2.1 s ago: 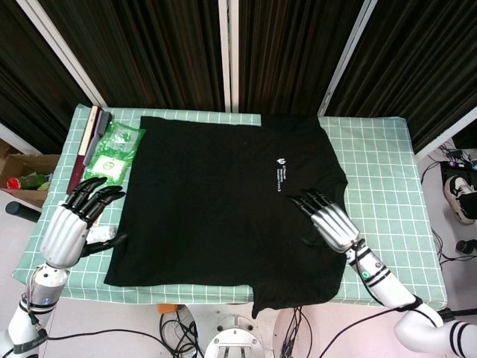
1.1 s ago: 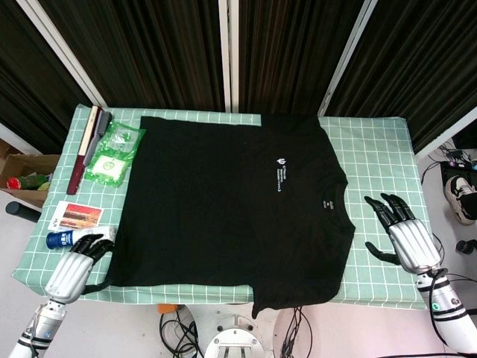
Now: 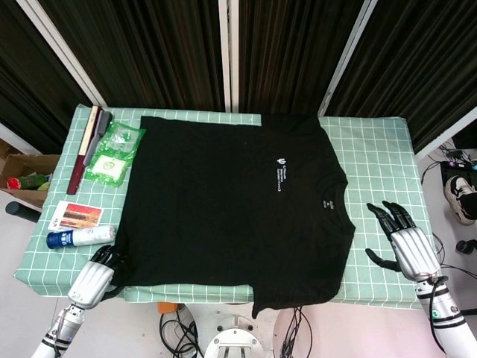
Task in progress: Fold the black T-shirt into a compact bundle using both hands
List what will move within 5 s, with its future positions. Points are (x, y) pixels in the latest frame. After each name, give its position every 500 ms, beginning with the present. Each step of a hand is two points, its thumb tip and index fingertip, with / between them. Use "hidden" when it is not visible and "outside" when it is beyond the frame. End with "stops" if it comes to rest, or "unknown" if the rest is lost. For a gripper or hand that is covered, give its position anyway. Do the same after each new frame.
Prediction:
black T-shirt: (235, 210) (235, 210) (236, 210) (236, 210) (236, 210) (237, 213) (243, 227) (244, 231) (244, 220) (244, 211) (245, 209)
left hand: (124, 285)/(127, 257) (122, 280)/(126, 254) (126, 274)/(130, 255) (127, 271)/(133, 260) (127, 271)/(133, 260) (120, 275)/(122, 265) (97, 297)/(100, 283) (100, 284)/(102, 271) (118, 222)/(121, 214) (121, 194)/(123, 188) (127, 188)/(129, 182)
right hand: (366, 250)/(367, 204) (366, 252)/(367, 207) (363, 257)/(359, 219) (356, 278)/(349, 261) (339, 282)/(331, 262) (349, 285)/(342, 267) (376, 306)/(370, 285) (375, 296)/(369, 276) (356, 245)/(350, 222) (353, 225)/(347, 199) (347, 217)/(341, 190)

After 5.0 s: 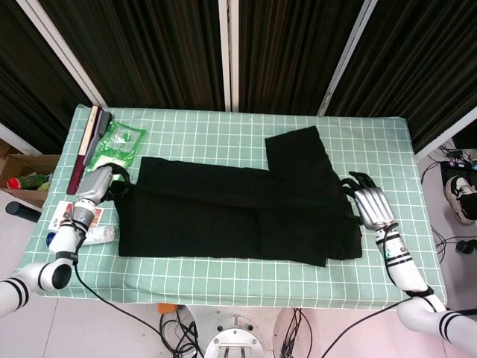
left hand: (127, 188)/(129, 182) (130, 185)/(132, 179) (135, 180)/(136, 174) (141, 169)/(142, 162) (142, 170)/(145, 159) (138, 194)/(139, 159) (129, 220)/(131, 188) (125, 239)/(127, 213) (137, 247)/(139, 223) (151, 242)/(155, 222) (156, 237)/(159, 219)
right hand: (347, 217)/(341, 190) (344, 213)/(338, 185) (347, 210)/(341, 186) (350, 210)/(344, 187) (350, 210)/(344, 186) (349, 202)/(341, 167) (353, 207)/(344, 163) (360, 221)/(354, 178) (365, 229)/(361, 191) (365, 233)/(362, 197) (363, 242)/(360, 214)

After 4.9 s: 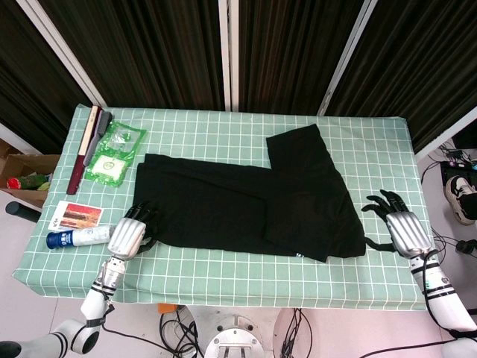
black T-shirt: (252, 204) (252, 204) (252, 204) (253, 226) (253, 235) (252, 235) (252, 235) (252, 235) (252, 237) (250, 239) (245, 243)
left hand: (156, 237)/(159, 219) (157, 237)/(159, 222) (157, 238)/(157, 225) (146, 267)/(145, 254) (148, 275)/(145, 248) (130, 246)/(127, 216) (122, 240)/(118, 211) (116, 240)/(111, 212) (115, 241)/(109, 212) (117, 241)/(113, 212) (120, 243)/(116, 214)
right hand: (364, 239)/(361, 210) (358, 257)/(356, 231) (351, 252)/(350, 233) (367, 271)/(366, 254) (367, 292)/(361, 245) (336, 221)/(327, 191) (307, 176)/(297, 155) (294, 165)/(285, 149) (291, 168)/(284, 154) (298, 191)/(292, 175) (321, 234)/(313, 214)

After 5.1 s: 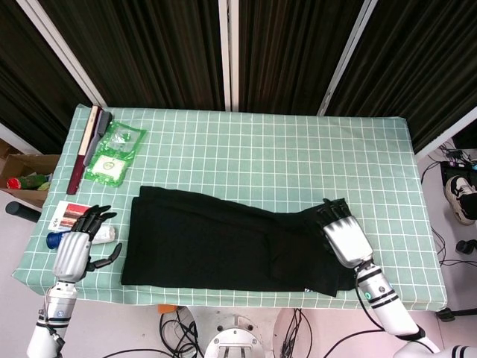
left hand: (121, 243)/(117, 214) (123, 245)/(119, 217) (125, 245)/(122, 216) (125, 243)/(122, 214) (125, 242)/(122, 213) (125, 237)/(125, 209) (128, 230)/(133, 202) (127, 230)/(138, 198) (132, 233)/(146, 200) (140, 235)/(153, 203) (142, 237)/(152, 207)
right hand: (325, 242)/(317, 222) (308, 245)/(305, 224) (306, 246)/(301, 231) (318, 248)/(307, 222) (338, 243)/(325, 213) (351, 242)/(345, 204) (367, 234)/(370, 183) (368, 236)/(373, 182) (367, 238)/(372, 185) (368, 240)/(373, 188) (367, 242)/(372, 190)

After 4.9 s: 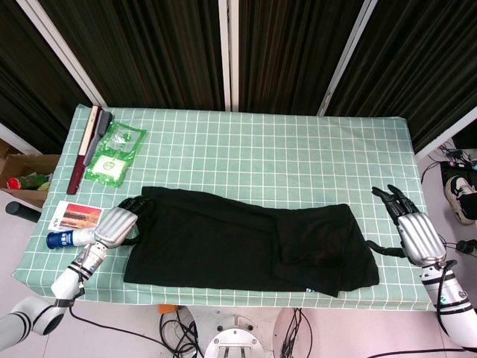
black T-shirt: (245, 244) (245, 244) (245, 242) (218, 227) (201, 220) (219, 225) (235, 227) (243, 227) (247, 228) stops
left hand: (142, 236)/(152, 207) (142, 238)/(154, 207) (139, 229)/(148, 196) (112, 202)/(119, 168) (99, 192)/(105, 156) (159, 207)/(168, 164) (226, 223)/(245, 188) (283, 216)/(289, 200) (298, 219)/(305, 200) (262, 223)/(275, 183) (166, 216)/(167, 174)
right hand: (367, 242)/(372, 190) (367, 242)/(372, 191) (365, 242)/(371, 191) (365, 240)/(370, 189) (366, 238)/(373, 187) (370, 238)/(379, 187) (376, 236)/(388, 186) (379, 236)/(391, 186) (382, 237)/(393, 188) (368, 239)/(373, 193) (306, 238)/(290, 210)

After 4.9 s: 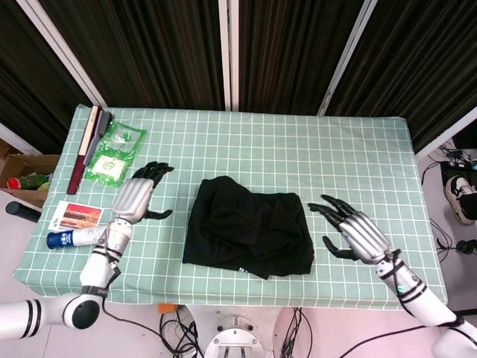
black T-shirt: (247, 228) (247, 228) (248, 229) (252, 229) (269, 225) (280, 225) (287, 225) (287, 225) (288, 225) (294, 224) (296, 224)
left hand: (172, 211)/(174, 169) (140, 236)/(141, 195) (142, 239)/(144, 198) (145, 238)/(146, 198) (145, 238)/(146, 198) (143, 238)/(143, 197) (141, 236)/(140, 196) (141, 236)/(141, 195) (145, 236)/(145, 196) (142, 236)/(141, 196) (141, 236)/(140, 196)
right hand: (323, 237)/(309, 207) (237, 240)/(214, 222) (239, 239)/(221, 222) (291, 233)/(276, 212) (312, 226)/(298, 202) (334, 242)/(321, 215) (334, 248)/(317, 213) (315, 240)/(302, 213) (331, 261)/(319, 239) (347, 262)/(333, 231) (332, 272)/(318, 249)

